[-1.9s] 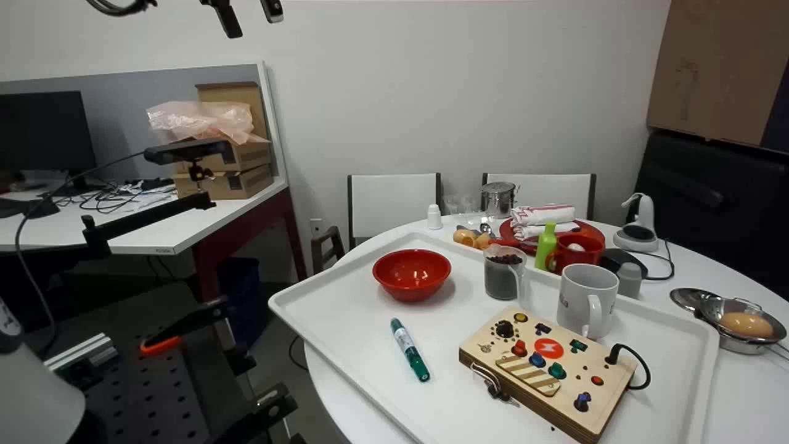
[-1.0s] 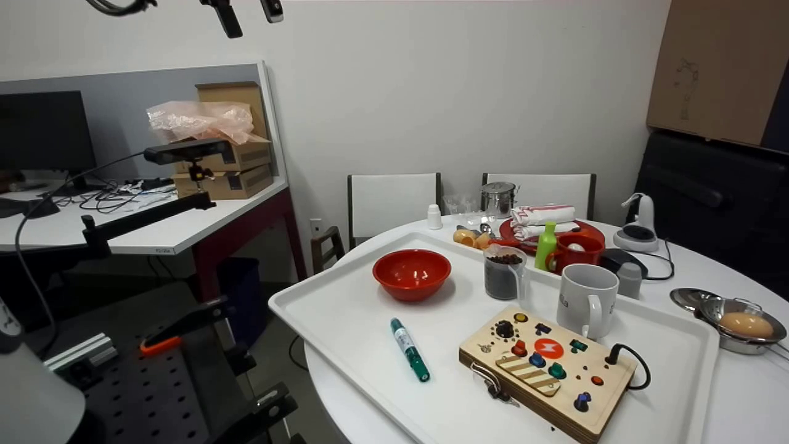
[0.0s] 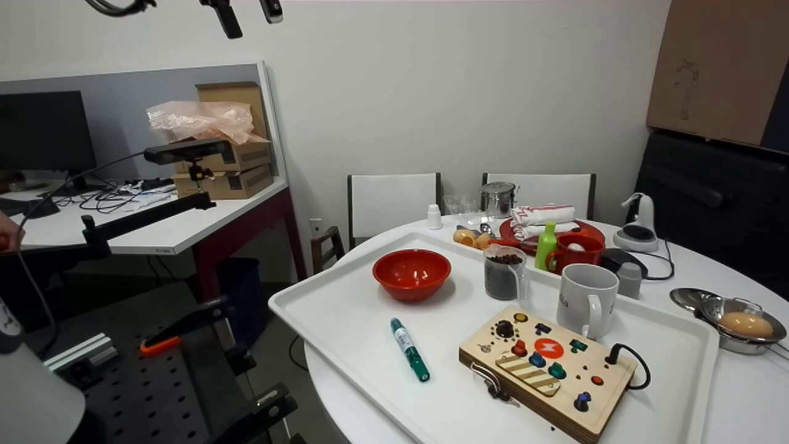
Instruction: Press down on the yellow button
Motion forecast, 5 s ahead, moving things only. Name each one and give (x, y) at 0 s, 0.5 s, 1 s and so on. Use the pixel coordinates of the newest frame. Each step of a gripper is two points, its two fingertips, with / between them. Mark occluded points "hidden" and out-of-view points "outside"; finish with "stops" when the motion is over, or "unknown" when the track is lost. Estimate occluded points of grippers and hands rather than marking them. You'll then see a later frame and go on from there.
gripper: (278, 23)/(241, 38) (303, 49)/(273, 64) (372, 100)/(343, 113) (383, 109)/(354, 121) (418, 141)/(377, 148) (459, 174)/(408, 170) (465, 178)/(414, 172) (480, 185)/(428, 177) (543, 211)/(481, 202) (549, 246)/(519, 240) (521, 258)/(516, 256)

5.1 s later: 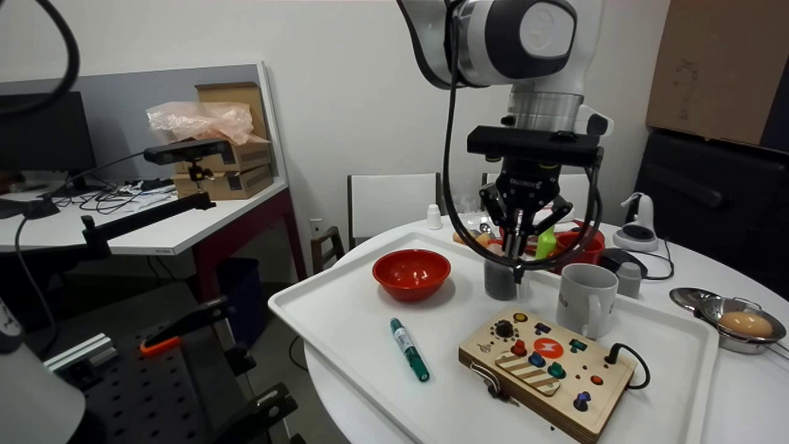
gripper: (518, 259)/(511, 257) (507, 272)/(501, 270) (514, 283)/(508, 281) (514, 289)/(509, 287) (521, 305)/(515, 302) (532, 308)/(526, 305) (535, 313)/(529, 310) (534, 312)/(529, 309) (528, 313)/(523, 311) (522, 316)/(516, 314) (520, 320)/(515, 317)

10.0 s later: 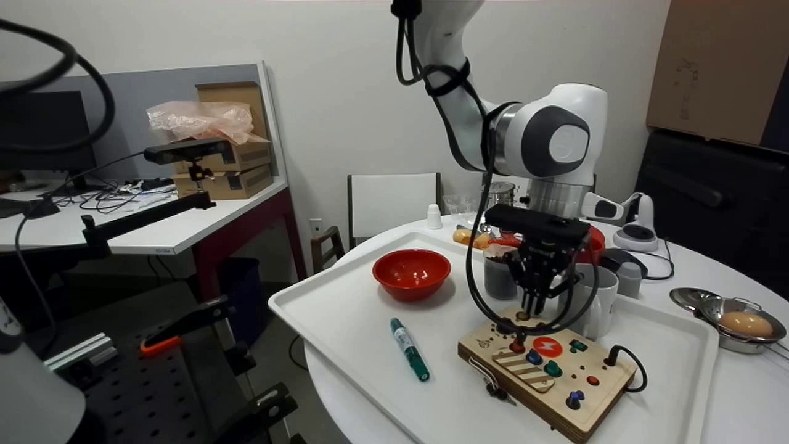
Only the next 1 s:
gripper: (534, 316)/(529, 314) (544, 308)/(538, 306) (541, 277)/(536, 275)

